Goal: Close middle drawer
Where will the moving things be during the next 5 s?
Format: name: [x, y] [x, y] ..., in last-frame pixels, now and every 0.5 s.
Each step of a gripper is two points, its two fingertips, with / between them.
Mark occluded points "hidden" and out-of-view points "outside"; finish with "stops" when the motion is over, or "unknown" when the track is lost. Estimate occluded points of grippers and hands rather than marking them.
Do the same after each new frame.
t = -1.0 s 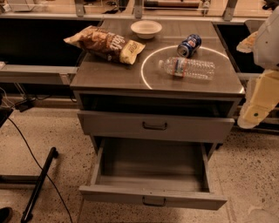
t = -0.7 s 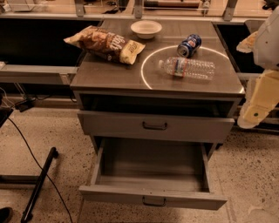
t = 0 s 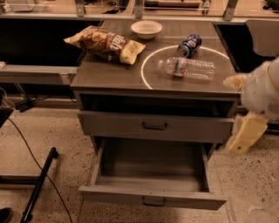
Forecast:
robot gripper with yellow fingers: [224, 82]/[228, 151] [221, 92]/[227, 161] [216, 100]/[220, 169] [209, 115]/[212, 182] [204, 131]/[210, 195] [200, 134]/[208, 196] [199, 151]/[207, 211] [198, 163]/[206, 221] [196, 166]/[208, 221] [193, 183]/[200, 221] [190, 200]/[192, 221]

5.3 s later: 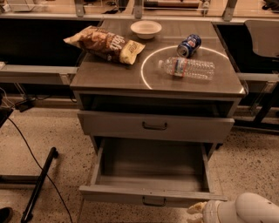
grey drawer with black handle: [153, 172] [153, 172] [153, 172] [153, 172] [153, 169] [153, 163] [153, 155] [154, 152] [154, 150] [154, 148] [154, 146]
robot gripper with yellow fingers: [187, 211]/[187, 220] [186, 211]/[186, 217] [182, 209]/[183, 213] [177, 206]/[178, 210] [173, 200]/[174, 204] [169, 190]/[169, 193] [163, 173]/[163, 176] [162, 171]/[162, 174] [163, 167]/[163, 170] [166, 163]/[166, 166] [167, 159]/[168, 162]

